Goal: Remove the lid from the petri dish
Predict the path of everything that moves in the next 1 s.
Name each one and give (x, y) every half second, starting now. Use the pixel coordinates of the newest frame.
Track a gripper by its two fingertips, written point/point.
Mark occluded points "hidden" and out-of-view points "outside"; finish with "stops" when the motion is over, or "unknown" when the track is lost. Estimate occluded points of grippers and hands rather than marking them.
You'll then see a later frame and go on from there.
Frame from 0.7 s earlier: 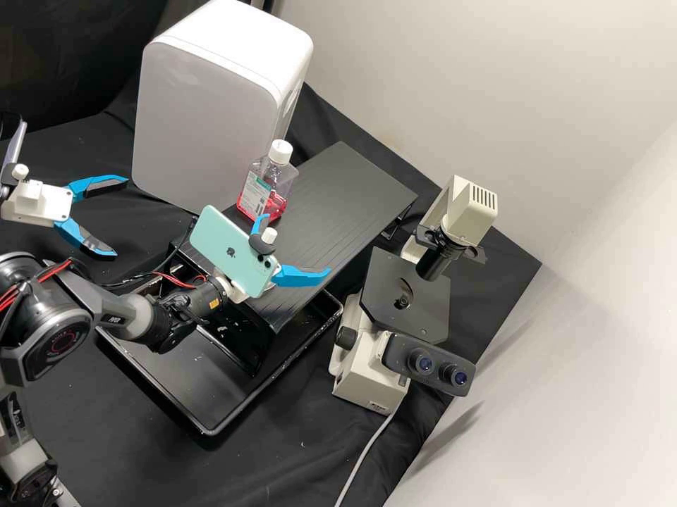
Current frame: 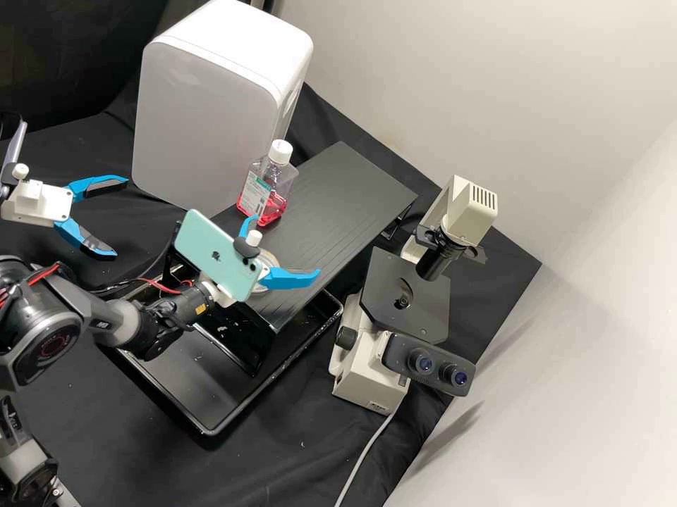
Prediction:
robot's right gripper: (315, 274)/(252, 219) (296, 292)/(234, 237) (296, 288)/(234, 234)

